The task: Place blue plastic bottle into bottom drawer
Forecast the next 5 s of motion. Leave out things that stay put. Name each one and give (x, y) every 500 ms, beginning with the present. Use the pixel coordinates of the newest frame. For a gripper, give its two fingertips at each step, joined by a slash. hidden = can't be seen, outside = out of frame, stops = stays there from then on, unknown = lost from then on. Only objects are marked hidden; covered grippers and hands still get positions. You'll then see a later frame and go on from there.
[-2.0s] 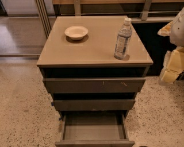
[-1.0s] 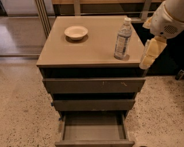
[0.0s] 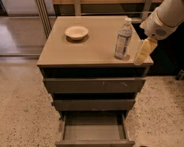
clear plastic water bottle: (123, 40) (123, 40) (123, 40) (123, 40) (123, 40) (123, 40) (123, 39) (122, 39) (121, 37) (124, 35) (125, 37)
robot gripper with yellow fingers: (137, 64)/(140, 26) (135, 59)/(141, 25) (134, 55)/(141, 23) (128, 51)/(136, 23) (122, 46)/(130, 22) (118, 42)/(125, 24) (118, 39)/(121, 30) (117, 38)/(120, 30) (116, 37)/(120, 29) (119, 35)/(121, 24) (121, 38)/(122, 26)

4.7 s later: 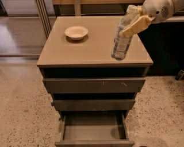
clear plastic water bottle: (124, 34) (126, 39) (127, 43) (130, 68) (122, 108) (121, 109) (116, 114) (111, 119) (110, 121) (109, 123) (108, 126)
robot gripper with yellow fingers: (120, 35)/(121, 23) (121, 40)/(122, 27) (122, 46)/(122, 32) (126, 70)/(126, 56) (119, 110)/(117, 98) (117, 112)/(115, 99) (112, 117)/(111, 105) (107, 122)/(107, 110) (106, 124)/(106, 112) (105, 126)/(106, 115) (104, 130)/(105, 119)

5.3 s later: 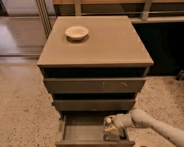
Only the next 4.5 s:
clear plastic water bottle: (108, 126) (107, 127) (106, 127) (106, 127) (105, 127) stops
robot gripper with yellow fingers: (104, 130)/(105, 120) (104, 131)/(104, 120) (103, 130)/(103, 121) (102, 130)/(103, 121) (102, 130)/(102, 121) (101, 130)/(102, 121) (101, 129)/(102, 121) (102, 130)/(102, 119) (103, 133)/(104, 115) (103, 135)/(105, 112)

